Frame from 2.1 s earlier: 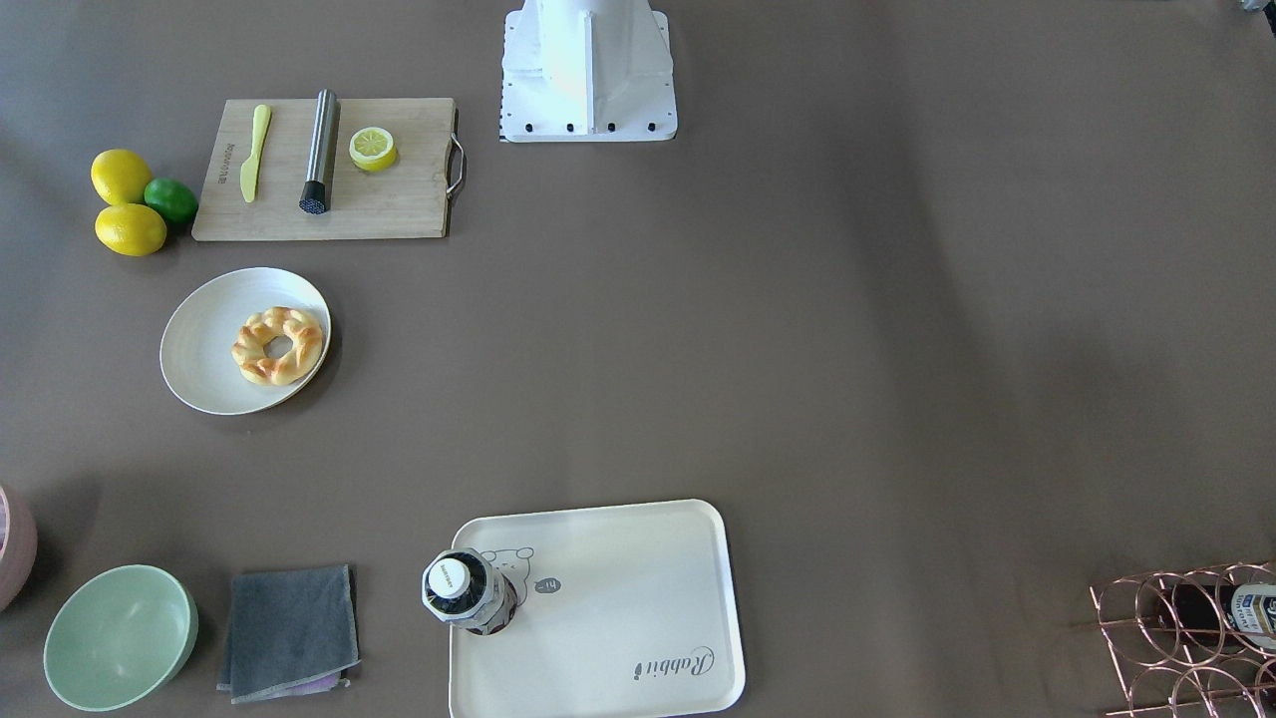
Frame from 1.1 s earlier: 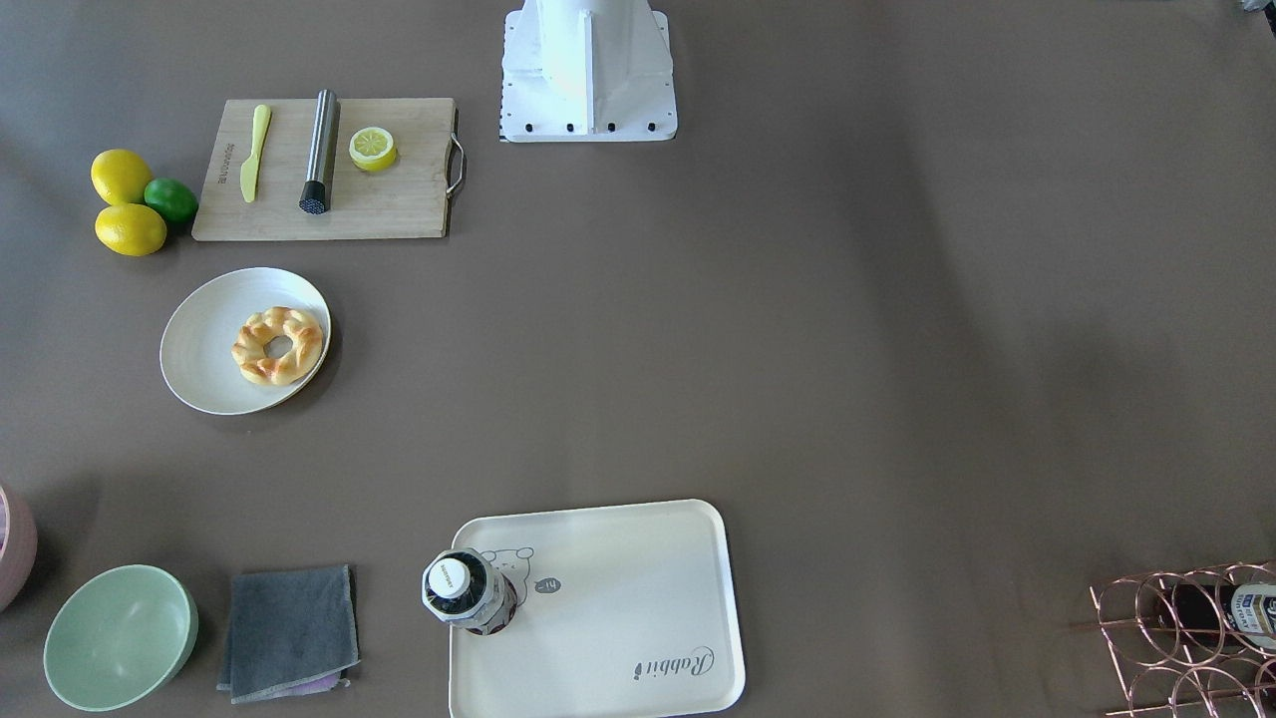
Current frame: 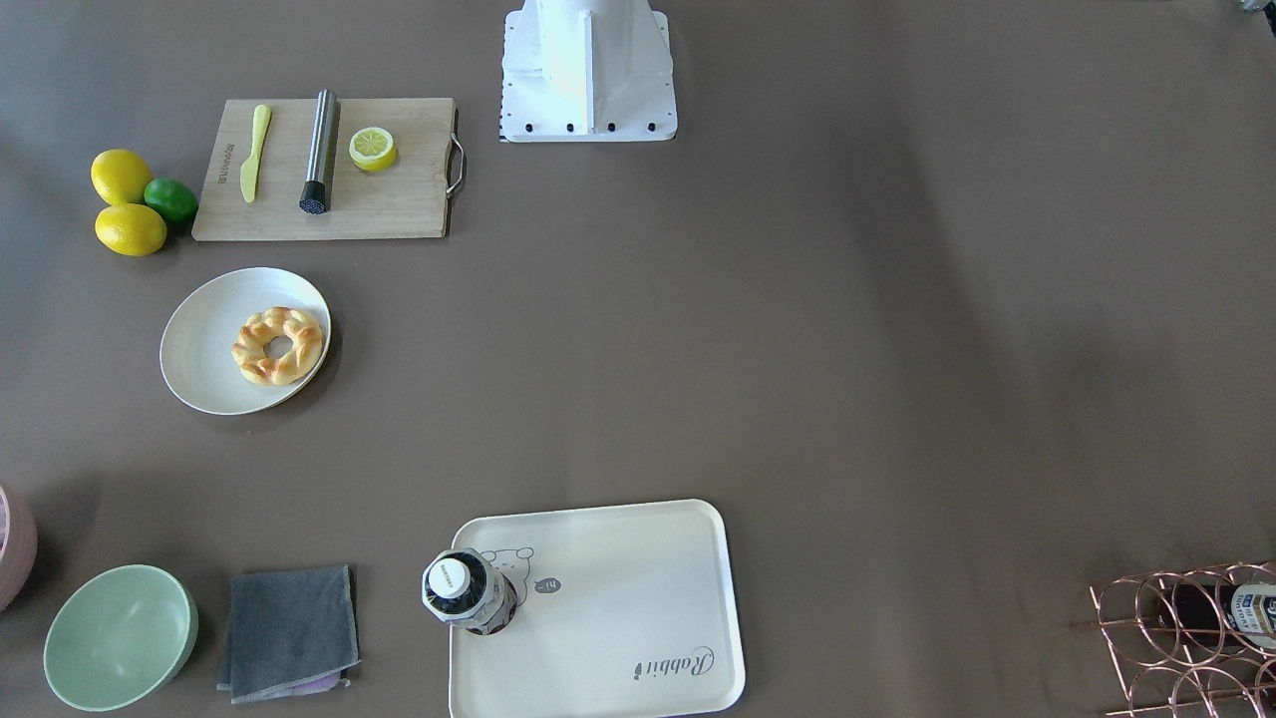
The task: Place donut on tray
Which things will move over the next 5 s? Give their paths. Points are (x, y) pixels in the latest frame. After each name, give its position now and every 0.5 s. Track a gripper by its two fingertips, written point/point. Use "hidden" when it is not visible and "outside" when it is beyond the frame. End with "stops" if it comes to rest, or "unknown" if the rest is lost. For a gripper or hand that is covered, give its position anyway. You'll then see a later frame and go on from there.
robot's right gripper: outside outside outside outside outside outside outside outside outside (75, 294)/(8, 300) (147, 336)/(79, 348)

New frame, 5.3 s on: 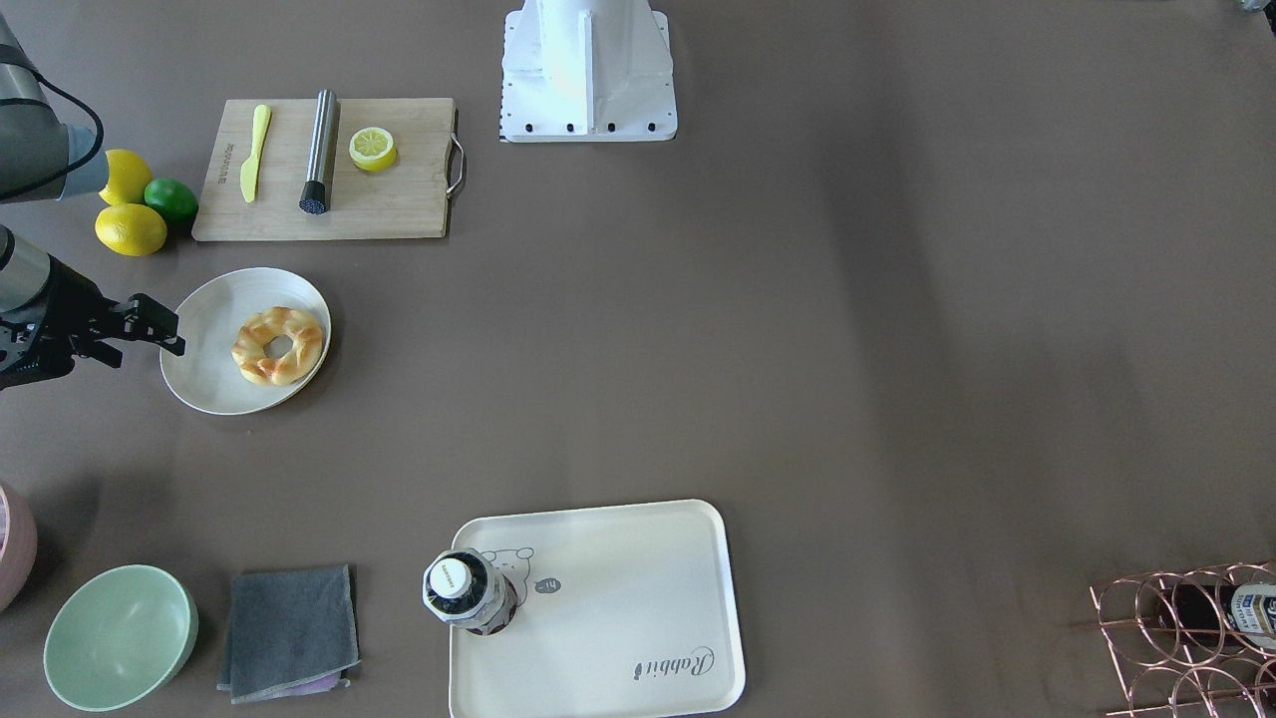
white plate: (245, 341) (247, 343) (249, 344) (305, 332) (397, 309) (485, 289) (555, 281) (626, 272) (680, 267) (690, 272) (693, 273)
golden twisted donut: (277, 345) (280, 348) (282, 350) (337, 340) (428, 322) (514, 306) (584, 297) (653, 289) (707, 285) (716, 290) (719, 291)
robot's left gripper: outside outside outside outside outside/(1265, 188) (1148, 269)/(1082, 257) (940, 292)/(878, 284) (833, 292)/(776, 285) (806, 277)/(754, 269) (798, 272)/(755, 266) (787, 270)/(759, 265)
robot's right gripper: (172, 347)/(109, 359) (190, 356)/(138, 366) (178, 361)/(168, 363) (198, 349)/(194, 350) (277, 320)/(273, 321) (418, 289)/(414, 289) (519, 281)/(516, 281) (575, 266)/(571, 266) (600, 264)/(596, 265) (612, 269)/(608, 270) (612, 268)/(608, 269)

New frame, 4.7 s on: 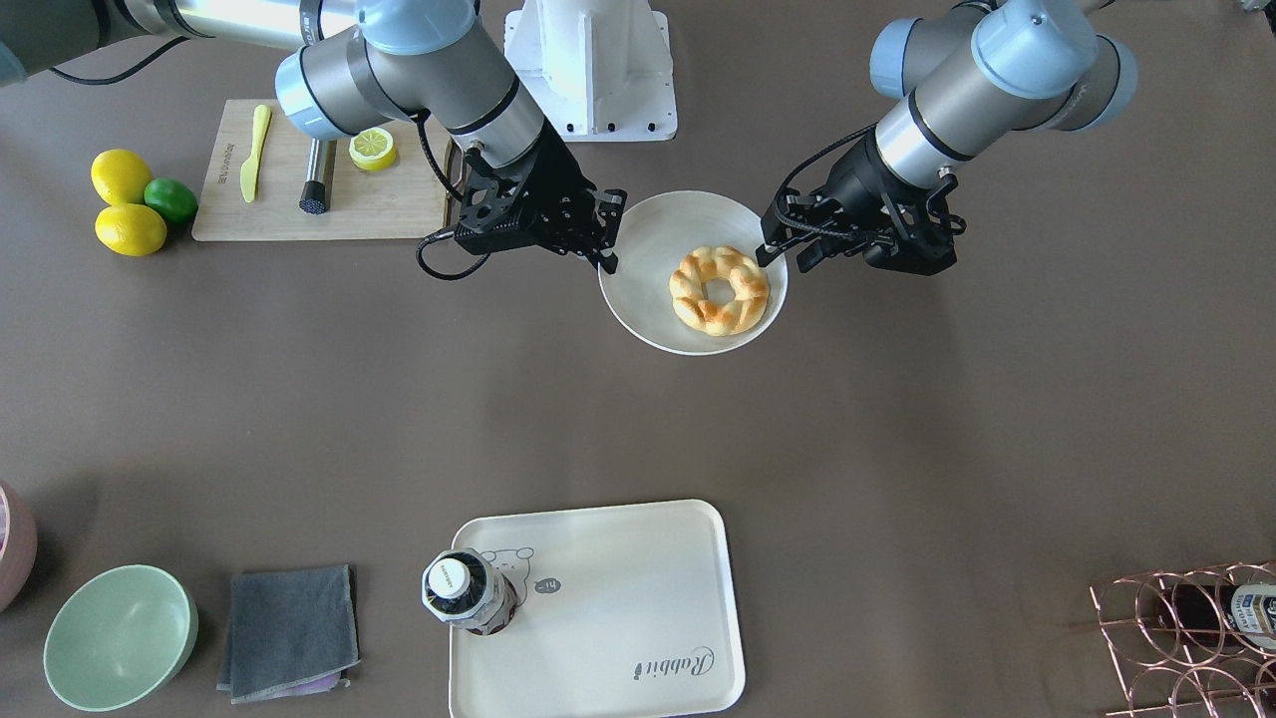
white plate: (694, 273) (693, 273) (692, 272) (688, 302) (675, 396) (663, 490) (653, 534) (643, 573) (636, 603) stops
golden twisted donut: (720, 291) (718, 290) (717, 290) (712, 319) (700, 410) (689, 500) (680, 543) (671, 582) (663, 610) stops
robot's left gripper: (797, 272)/(756, 266) (779, 269)/(765, 267) (772, 266)/(770, 266) (770, 276)/(768, 276) (749, 350)/(747, 350) (739, 467)/(738, 467) (728, 536)/(726, 537) (714, 557)/(712, 558) (716, 551)/(689, 563) (807, 510)/(743, 532) (990, 392)/(913, 391)
robot's right gripper: (612, 269)/(608, 270) (612, 269)/(608, 269) (612, 268)/(607, 269) (611, 265)/(578, 269) (516, 256)/(453, 259) (375, 250)/(311, 254) (243, 224)/(180, 232) (168, 202)/(107, 215) (141, 207)/(81, 220) (116, 215)/(56, 228) (19, 243)/outside

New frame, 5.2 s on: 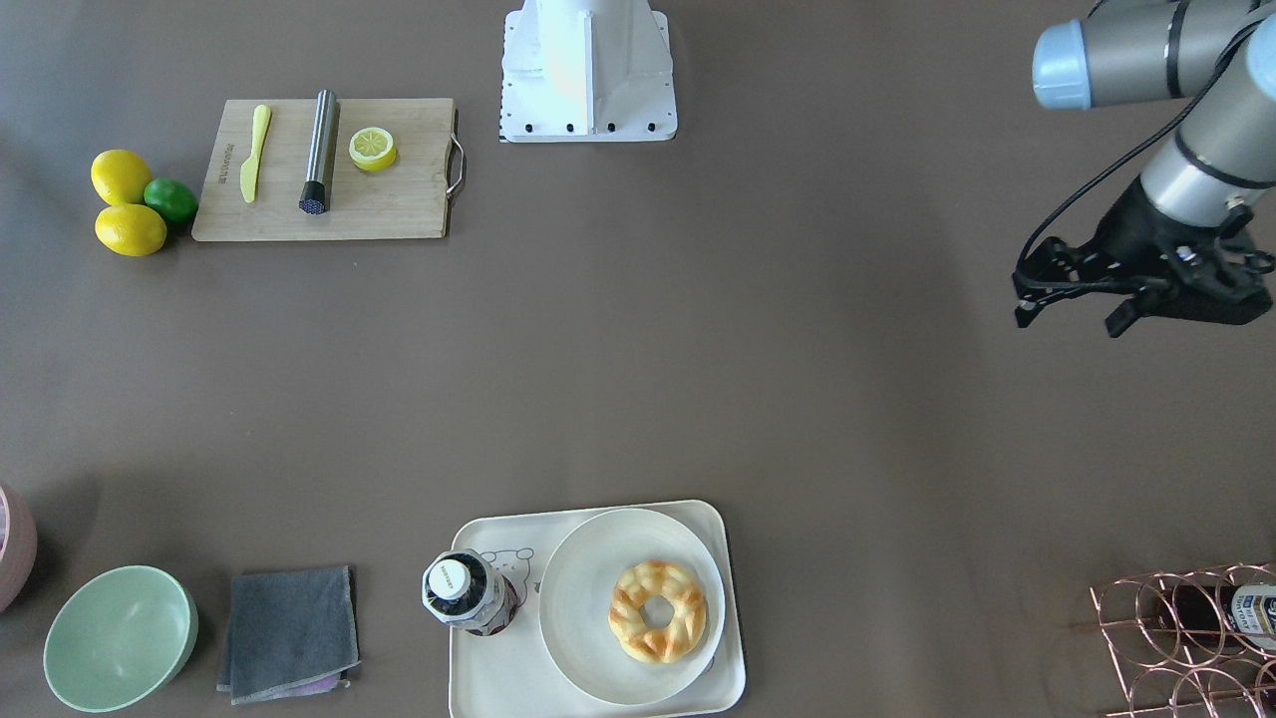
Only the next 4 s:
robot's left gripper: (1084, 343)/(1000, 335) outside/(1199, 247) outside/(1272, 188) outside/(1266, 167) outside/(1266, 165) outside/(1268, 173) outside outside outside

